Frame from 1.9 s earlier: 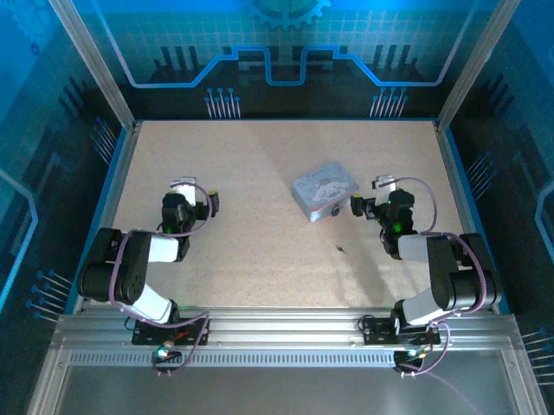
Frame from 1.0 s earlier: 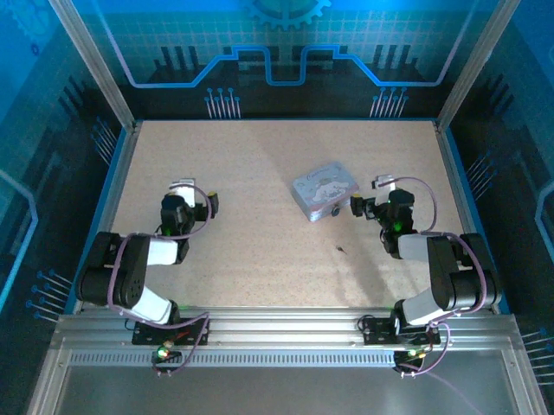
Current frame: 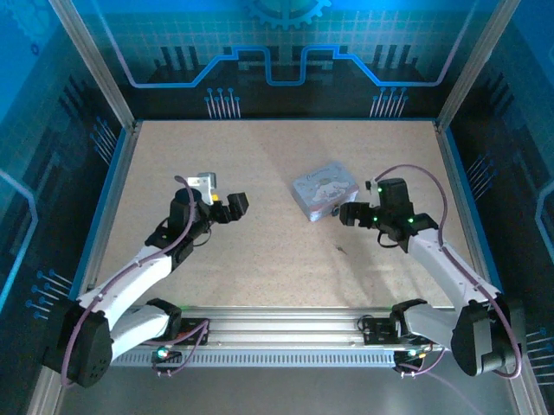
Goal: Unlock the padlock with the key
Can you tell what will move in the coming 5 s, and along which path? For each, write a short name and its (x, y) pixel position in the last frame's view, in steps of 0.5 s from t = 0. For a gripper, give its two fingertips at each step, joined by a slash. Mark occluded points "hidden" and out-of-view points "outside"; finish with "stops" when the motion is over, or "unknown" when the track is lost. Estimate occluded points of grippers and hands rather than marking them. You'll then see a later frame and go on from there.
robot's left gripper: (217, 197)/(243, 195) (238, 207)/(262, 205) (238, 206)/(262, 204) (238, 207)/(262, 205) (238, 208)/(262, 206) (238, 208)/(262, 206) (237, 207)/(262, 205) (237, 207)/(262, 205) (237, 206)/(261, 203) (246, 202)/(267, 196) (257, 195)/(274, 192)
robot's right gripper: (345, 211)/(373, 211) (335, 240)/(356, 239) (331, 245)/(347, 241) (330, 246)/(343, 244) (331, 248)/(342, 246) (332, 249)/(341, 247) (335, 248)/(341, 247) (337, 247)/(338, 247) (335, 239)/(336, 239) (321, 220)/(321, 220) (303, 228)/(303, 227)

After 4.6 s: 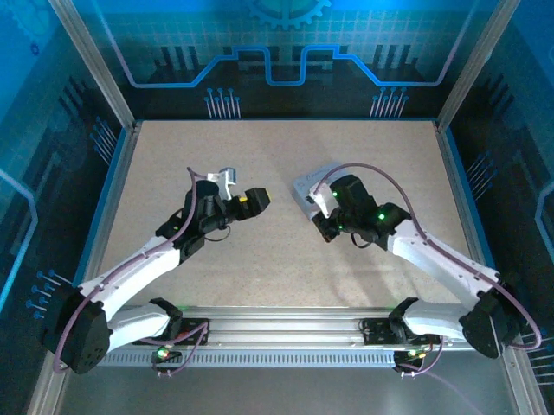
small metal key: hidden hidden hidden hidden hidden (308, 235) (306, 230) (304, 226) (303, 200) (302, 178) (302, 172)
robot's left gripper: (249, 200)/(269, 194) (259, 197)/(275, 194) (273, 203)/(283, 202) (287, 215)/(297, 215) (303, 221)/(311, 221) (309, 223)/(315, 223) (312, 224)/(313, 224) (309, 217)/(310, 217) (302, 192)/(302, 192) (305, 174)/(305, 175) (301, 159)/(301, 160)
robot's right gripper: (316, 218)/(316, 218) (300, 233)/(300, 233) (301, 242)/(301, 241) (304, 249)/(304, 249) (308, 249)/(308, 249) (309, 244)/(309, 244) (307, 235)/(307, 235) (313, 250)/(310, 231) (312, 237)/(320, 211) (315, 198)/(325, 182) (315, 185)/(316, 174)

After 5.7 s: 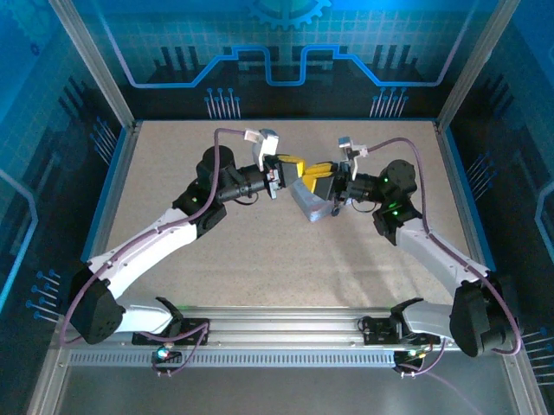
small metal key: (304, 174) (304, 174) (306, 176) (319, 182) (350, 190) (367, 193) (374, 193) (375, 193) (375, 193) (373, 193) (368, 195)
light blue tin box: (325, 191) (325, 191) (325, 191) (325, 191) (325, 191) (325, 191) (325, 191) (325, 191) (324, 191) (316, 192) (303, 189)
small padlock: (335, 210) (335, 210) (335, 210) (335, 210) (335, 210) (335, 210) (335, 210) hidden hidden hidden (297, 210)
robot's left gripper: (305, 163)/(305, 163) (305, 163)/(305, 163) (304, 162)/(306, 164) (291, 155)/(306, 165) (296, 184)/(313, 187) (325, 194)/(341, 196) (329, 203)/(345, 206) (325, 206)/(343, 209) (321, 205)/(339, 209) (305, 205)/(324, 208) (282, 193)/(301, 194)
robot's right gripper: (304, 178)/(304, 173) (303, 175)/(303, 174) (304, 176)/(304, 176) (321, 186)/(321, 186) (352, 195)/(352, 195) (373, 197)/(373, 197) (377, 198)/(377, 198) (377, 198)/(377, 198) (376, 198)/(376, 198) (376, 198)/(376, 198) (370, 200)/(370, 200)

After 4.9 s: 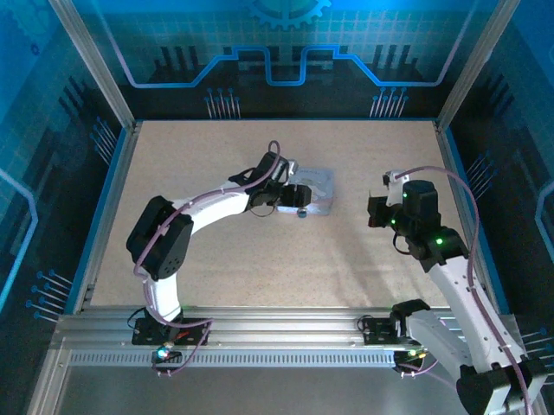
small metal key: (370, 195) (365, 197) (349, 201) (321, 199) (303, 185) stops
light blue tin box: (306, 191) (296, 185) stops
small padlock: (302, 212) (284, 204) (283, 203) (283, 203) (283, 203) (283, 203) hidden hidden hidden hidden hidden
robot's left gripper: (287, 197)/(307, 198) (273, 182)/(293, 183) (263, 178)/(284, 181) (255, 208)/(274, 210) (261, 208)/(279, 207) (266, 205)/(282, 205) (272, 204)/(288, 204) (278, 204)/(291, 205) (282, 204)/(292, 205) (285, 206)/(294, 207) (287, 206)/(292, 207)
robot's right gripper: (372, 200)/(372, 200) (367, 202)/(367, 201) (353, 206)/(353, 206) (323, 202)/(323, 202) (304, 191)/(304, 191) stops

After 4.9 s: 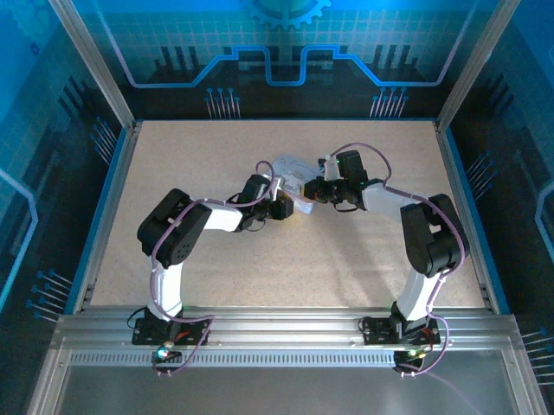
small metal key: (301, 188) (306, 201) (311, 214) (311, 225) (307, 228) (306, 227) (303, 226) (301, 224) stops
light blue tin box: (295, 184) (298, 188) (301, 192) (302, 195) stops
robot's left gripper: (287, 206)/(293, 207) (288, 207)/(293, 208) (293, 213)/(298, 212) (294, 217)/(299, 216) stops
robot's right gripper: (303, 193)/(303, 193) (307, 194)/(308, 194) (316, 214)/(316, 214) (313, 230)/(313, 230) (312, 230)/(312, 230) (309, 231)/(309, 231) (307, 230)/(307, 229) (305, 227)/(305, 227) stops

